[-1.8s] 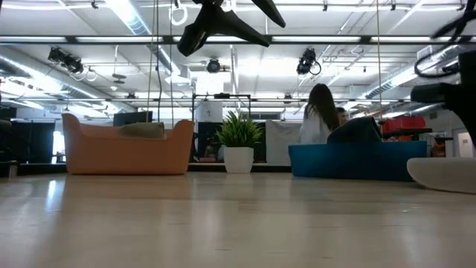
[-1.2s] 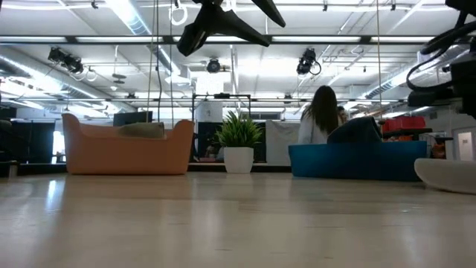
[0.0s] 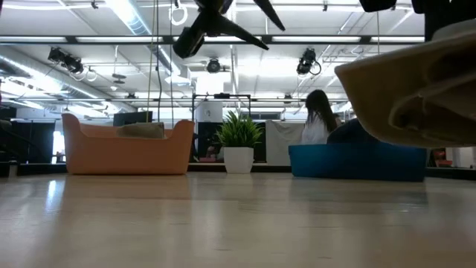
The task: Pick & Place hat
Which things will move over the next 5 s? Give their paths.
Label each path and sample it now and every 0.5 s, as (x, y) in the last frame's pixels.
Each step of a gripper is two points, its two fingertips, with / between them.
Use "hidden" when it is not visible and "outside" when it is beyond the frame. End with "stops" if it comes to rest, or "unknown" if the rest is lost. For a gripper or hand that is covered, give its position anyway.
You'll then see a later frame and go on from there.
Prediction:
beige fabric hat: (424, 89) (414, 84) (403, 77) (392, 68) (381, 60) (370, 62) (359, 84) (316, 123) (227, 99) (153, 82) (159, 102)
robot's left gripper: (269, 48)/(283, 30) (266, 65)/(279, 50) (267, 71)/(280, 56) (281, 49)/(294, 31) (287, 40)/(299, 21) (290, 29)/(299, 14) (293, 23)/(294, 21) (269, 57)/(270, 55) (210, 32)/(211, 31) (136, 40)/(137, 39) (158, 71)/(159, 71)
robot's right gripper: (435, 55)/(434, 55) (417, 51)/(417, 51) (390, 44)/(390, 44) (372, 34)/(372, 34) (364, 27)/(363, 27) (347, 29)/(347, 29) (345, 32)/(337, 28) (364, 44)/(346, 38) (383, 61)/(363, 55) (372, 63)/(355, 57) (349, 58)/(336, 56)

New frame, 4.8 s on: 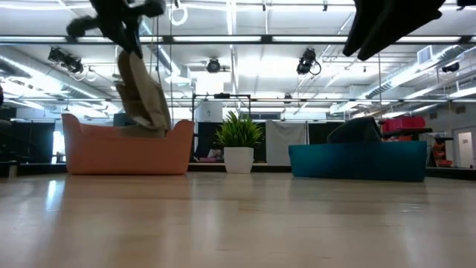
beige fabric hat: (143, 97) (166, 109) (146, 121) (138, 124) (131, 128) stops
robot's left gripper: (140, 57)/(141, 57) (165, 77)/(166, 77) (145, 91)/(148, 91) (124, 91)/(140, 89) (133, 64)/(140, 63) (145, 112)/(146, 112) (110, 114)/(110, 114) (112, 117)/(112, 117) (112, 123)/(112, 123) (100, 123)/(100, 123) (107, 113)/(107, 113)
robot's right gripper: (359, 62)/(345, 57) (349, 58)/(335, 56) (350, 58)/(335, 56) (351, 59)/(335, 56) (341, 51)/(325, 49) (339, 51)/(324, 49) (339, 51)/(324, 49) (339, 51)/(324, 49) (335, 54)/(321, 52) (334, 54)/(321, 52) (269, 46)/(269, 46)

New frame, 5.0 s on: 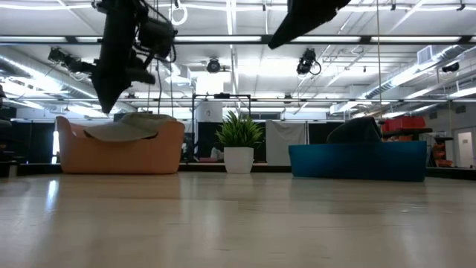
beige fabric hat: (129, 129) (129, 129) (131, 130) (133, 130) (134, 130) (136, 133) (140, 136) stops
robot's left gripper: (107, 113)/(107, 113) (120, 133)/(120, 133) (105, 140)/(105, 140) (106, 133)/(106, 133) (131, 102)/(131, 102) (130, 135)/(130, 135) (136, 123)/(136, 123) (168, 51)/(168, 51) outside outside (131, 0)/(131, 0)
robot's right gripper: (269, 46)/(269, 46) (269, 60)/(269, 60) (270, 65)/(270, 65) (270, 68)/(270, 68) (273, 71)/(273, 71) (273, 70)/(273, 70) (273, 70)/(273, 70) outside outside outside outside

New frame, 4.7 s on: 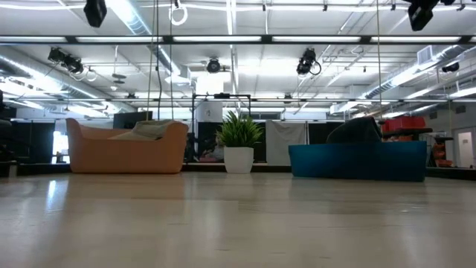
robot's left gripper: outside (127, 6)/(127, 6) (114, 15)/(114, 15) (120, 40)/(120, 40) (120, 49)/(120, 49) (124, 54)/(124, 54) stops
robot's right gripper: outside outside (406, 4)/(406, 4) (406, 6)/(406, 6) (406, 6)/(406, 6) (399, 21)/(399, 21) (397, 36)/(397, 36) (392, 53)/(392, 53) (383, 55)/(382, 57) stops

